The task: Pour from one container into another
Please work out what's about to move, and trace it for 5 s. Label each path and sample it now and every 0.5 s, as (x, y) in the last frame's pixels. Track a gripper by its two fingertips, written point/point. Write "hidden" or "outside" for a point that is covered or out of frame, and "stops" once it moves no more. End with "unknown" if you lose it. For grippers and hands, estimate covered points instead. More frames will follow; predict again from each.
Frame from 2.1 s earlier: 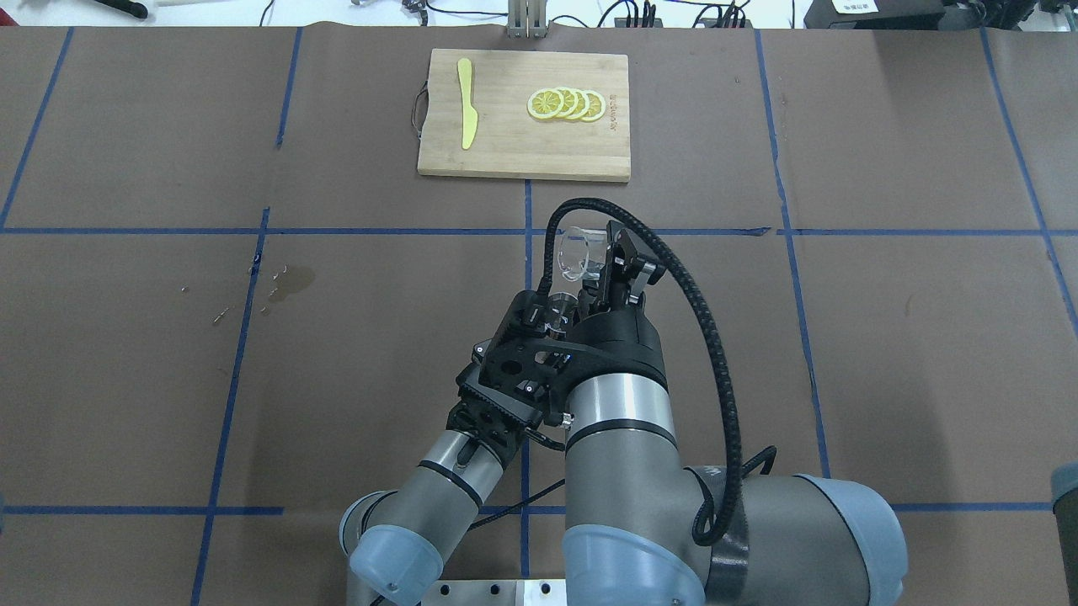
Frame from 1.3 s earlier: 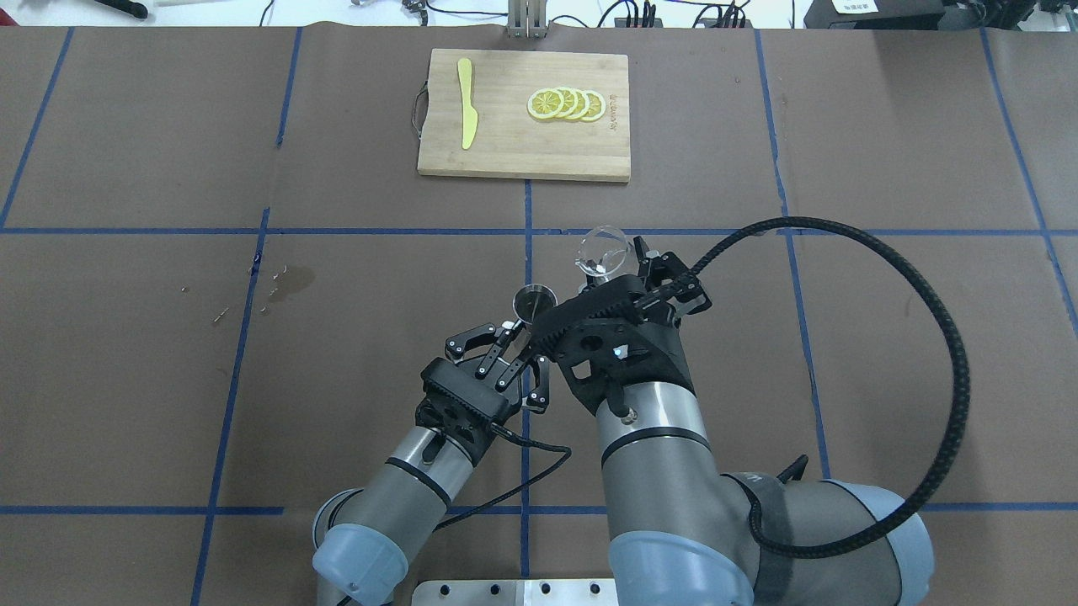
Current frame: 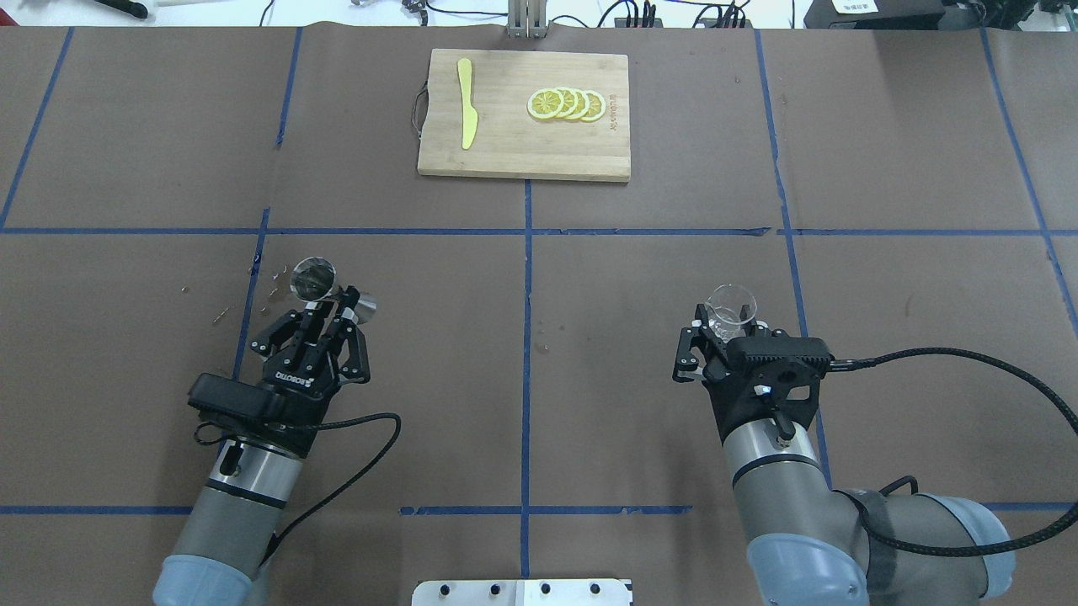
steel double-cone jigger: (332, 290) (235, 295) (137, 300) (60, 311) (30, 326) (34, 337) (42, 345) (47, 352) (51, 359) (57, 368) (61, 374)
small clear glass cup: (729, 311) (744, 315) (759, 319) (762, 320) (760, 320) (757, 321) stops
robot's left gripper: (341, 285)/(357, 289) (252, 279)/(268, 282) (154, 289)/(171, 293) (50, 307)/(67, 310) (29, 319)/(45, 322) (41, 331)/(57, 334) (53, 342)/(67, 345) (54, 351)/(68, 354) (59, 357)/(74, 360) (65, 363)/(79, 366) (70, 369)/(85, 372)
robot's right gripper: (699, 306)/(738, 307) (731, 313)/(770, 313) (736, 313)/(775, 313) (735, 313)/(774, 313) (734, 311)/(772, 312) (731, 314)/(770, 314) stops

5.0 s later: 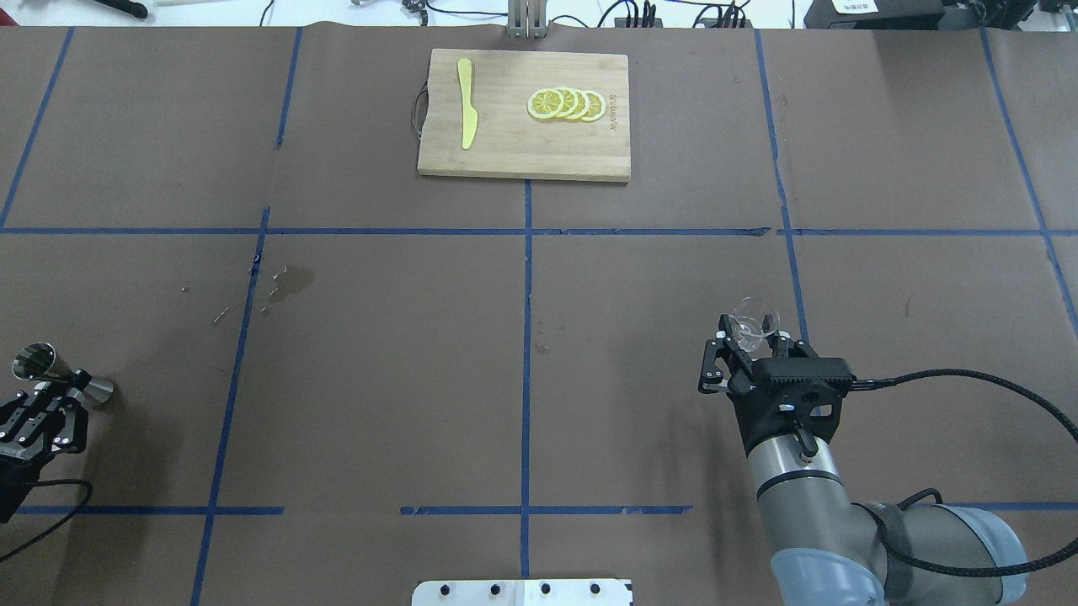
robot's left gripper: (70, 369)/(84, 372) (73, 373)/(87, 376) (59, 373)/(96, 382) (42, 376)/(103, 390) (47, 379)/(107, 394) (36, 380)/(94, 400) (33, 399)/(87, 426) (8, 419)/(58, 450) outside/(1, 447) outside outside

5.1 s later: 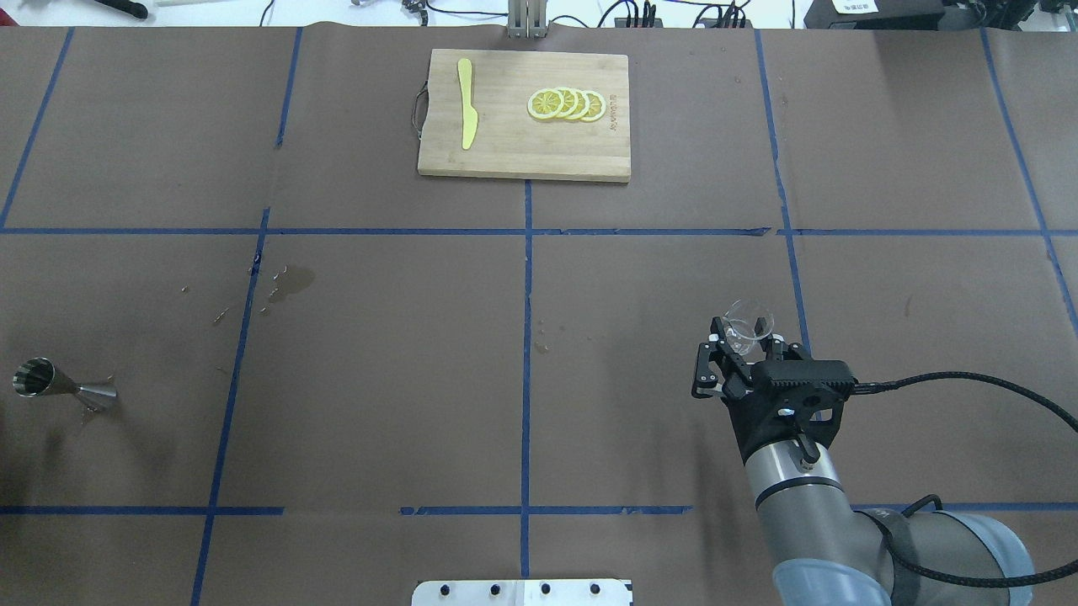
small clear glass cup: (744, 327) (739, 334) (756, 344) (777, 354) (798, 364) (814, 370) (828, 374) (843, 381) stops
robot's right gripper: (714, 321)/(753, 321) (710, 327)/(749, 327) (712, 336)/(750, 336) (736, 348)/(773, 349) (768, 354)/(804, 355) (792, 359)/(828, 362) (808, 366)/(843, 368) (814, 371)/(848, 372) stops

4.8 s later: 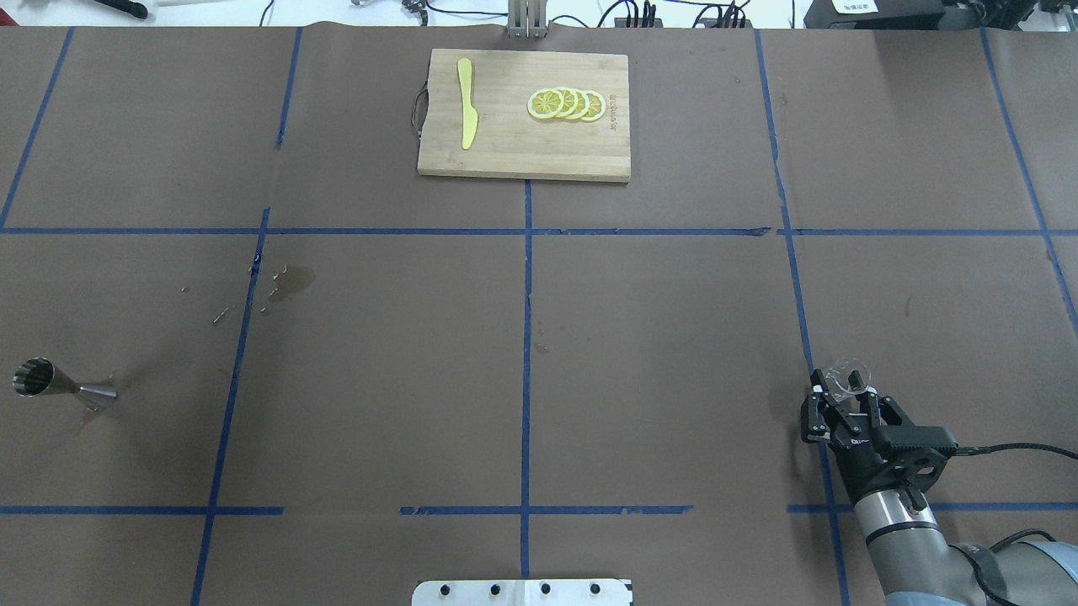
robot's right gripper: (815, 371)/(849, 372) (816, 370)/(850, 371) (812, 372)/(855, 373) (810, 371)/(855, 373) (806, 373)/(860, 375) (805, 373)/(859, 375) (808, 394)/(870, 394) (825, 411)/(889, 410) (835, 433)/(902, 425) (855, 423)/(924, 411) (912, 392)/(981, 376)

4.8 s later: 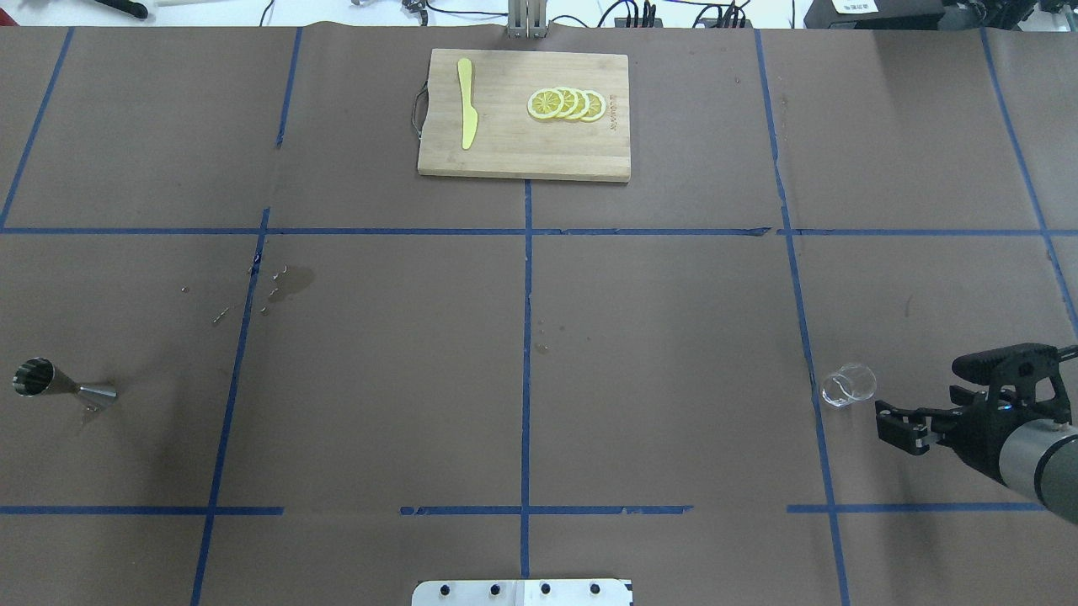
robot's right gripper: (889, 401)/(958, 387) (958, 375)/(1024, 360) outside outside outside outside outside outside outside stops

